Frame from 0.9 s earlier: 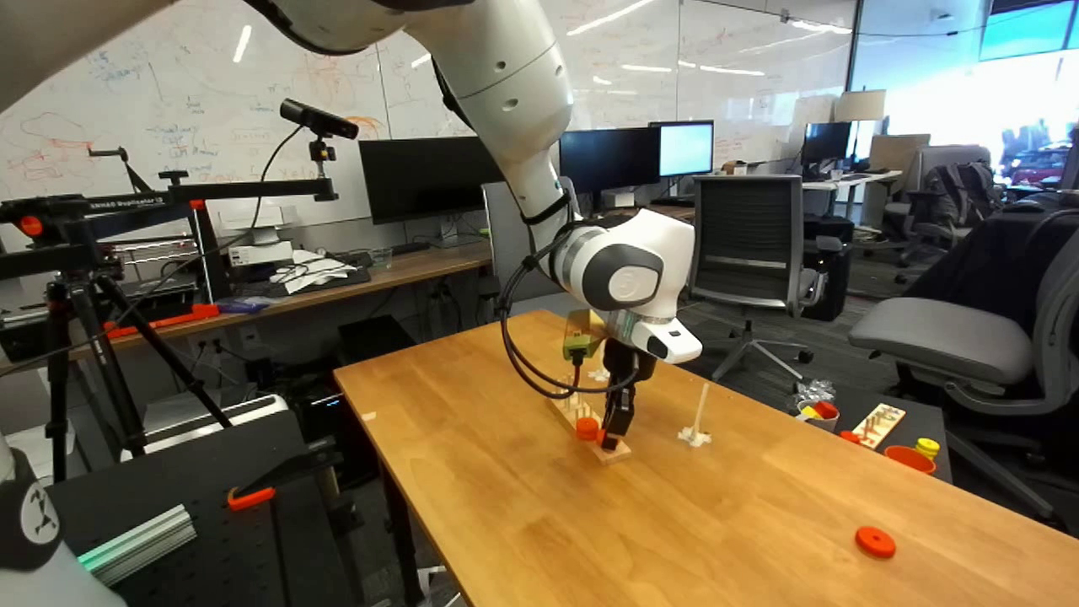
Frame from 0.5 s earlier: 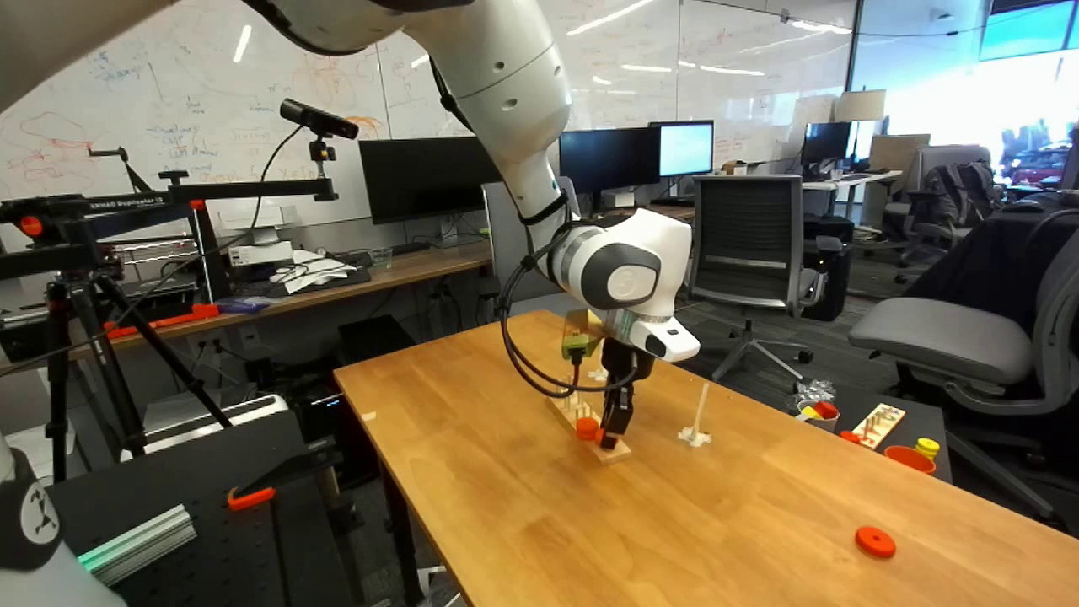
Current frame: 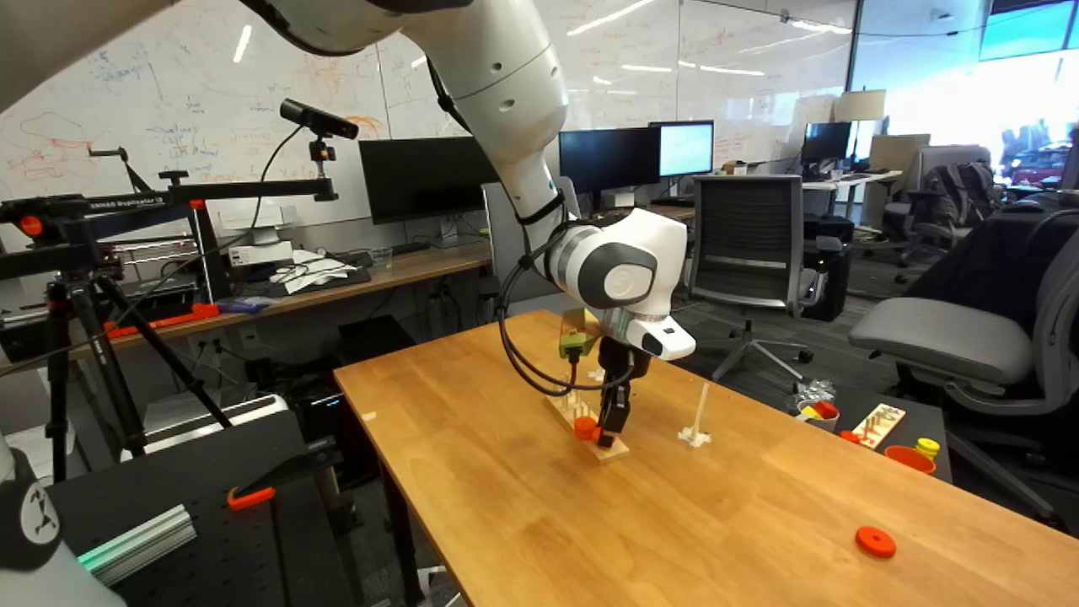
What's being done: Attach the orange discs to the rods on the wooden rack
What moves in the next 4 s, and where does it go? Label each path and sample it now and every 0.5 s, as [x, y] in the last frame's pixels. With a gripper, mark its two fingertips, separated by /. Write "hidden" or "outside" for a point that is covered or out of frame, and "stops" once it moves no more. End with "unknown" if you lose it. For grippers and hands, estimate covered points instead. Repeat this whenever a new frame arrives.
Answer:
wooden rack with rods: [587, 423] [587, 423] [588, 422] [590, 420] [595, 420] [603, 421] stops
stack of orange discs: [585, 428] [585, 428] [587, 427] [591, 427] [597, 427] [606, 428] [613, 428] stops
orange disc: [604, 438] [604, 438] [607, 437] [611, 435] [617, 435] [628, 438] [636, 438] stops
gripper: [605, 446]/[603, 431] [605, 445]/[604, 430] [607, 444]/[606, 429] [611, 443]/[610, 428] [618, 442]/[617, 427] [631, 443]/[629, 428] [641, 449]/[638, 434] [649, 460]/[641, 433] [709, 437]/[688, 408]

